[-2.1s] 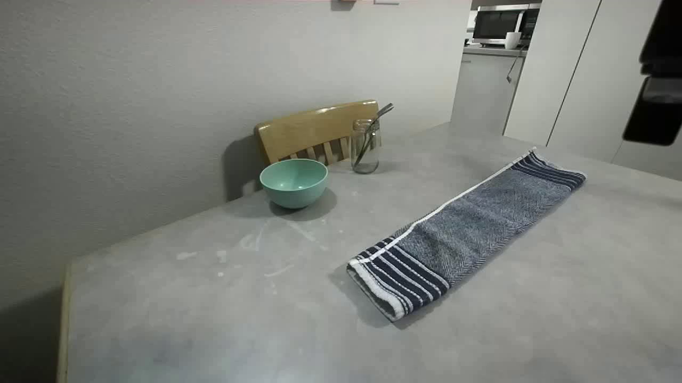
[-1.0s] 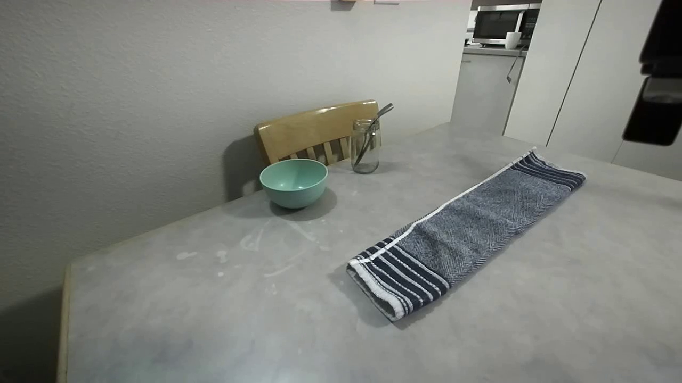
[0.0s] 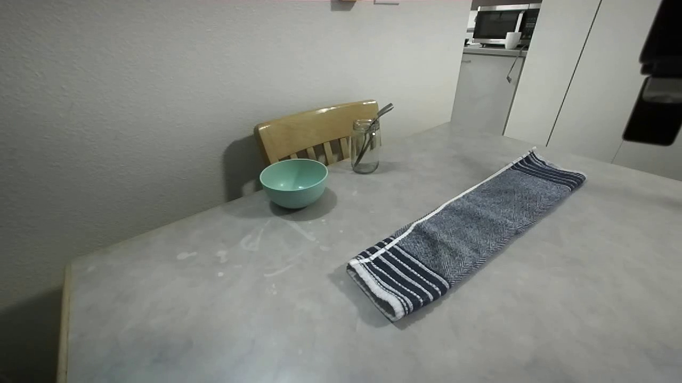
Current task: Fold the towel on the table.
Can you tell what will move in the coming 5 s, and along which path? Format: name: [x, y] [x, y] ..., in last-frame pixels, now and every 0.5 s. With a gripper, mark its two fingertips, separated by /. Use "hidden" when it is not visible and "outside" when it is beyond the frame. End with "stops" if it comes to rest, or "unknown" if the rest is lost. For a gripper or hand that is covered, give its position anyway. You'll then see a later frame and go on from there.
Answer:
gripper: [658, 113]/[643, 135] [639, 119]/[625, 154] [553, 165]/[544, 206] [543, 174]/[529, 214] [499, 196]/[466, 229] [452, 223]/[421, 258] [433, 225]/[387, 258] [404, 247]/[362, 278] [396, 268]/[362, 301] [394, 269]/[356, 303] [402, 265]/[362, 303]

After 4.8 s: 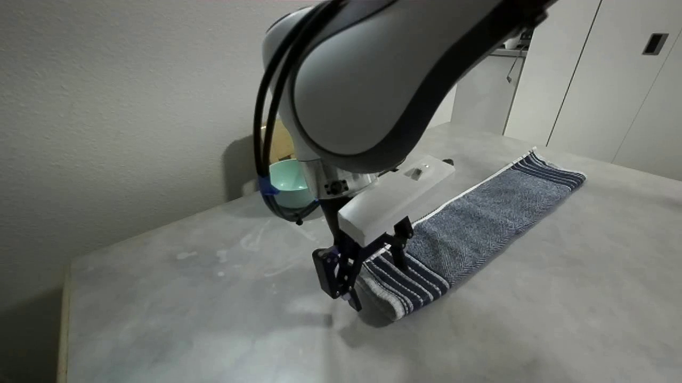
blue striped towel: [471, 229] [471, 229] [471, 229] [472, 228] [462, 234] [449, 242] [443, 243] [449, 235] [461, 226] [477, 219] [486, 216]
gripper: [397, 268]/[357, 304] [402, 265]/[365, 304] [400, 263]/[366, 300] [391, 266]/[370, 289] [378, 274]/[375, 277] [349, 290]/[347, 294] [331, 285]/[329, 289] [349, 239]/[347, 243] [423, 196]/[422, 199] [506, 165]/[506, 167] [508, 170]/[508, 172]

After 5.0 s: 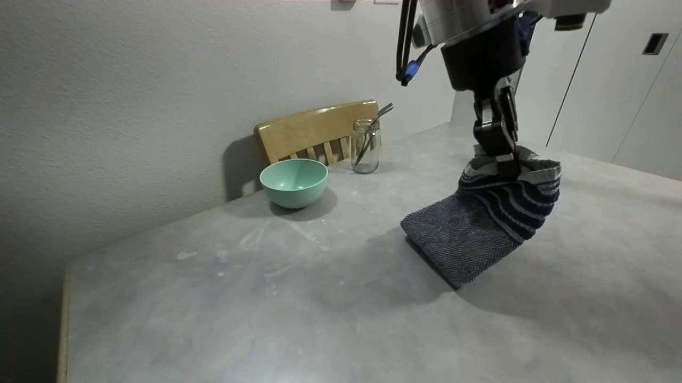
blue striped towel: [486, 216] [485, 212] [506, 184] [517, 180] [524, 179] [521, 179] [521, 165] [524, 168] [526, 172] [524, 177] [513, 193]
gripper: [508, 170]/[508, 172] [503, 168]/[502, 171] [529, 115]/[530, 117] [560, 106]/[562, 107] [563, 117]/[566, 118] [547, 115]/[549, 117] [550, 97]/[552, 98] [557, 95]/[558, 96] [565, 125]/[566, 125] [559, 114]/[560, 115] [554, 115]/[556, 119]

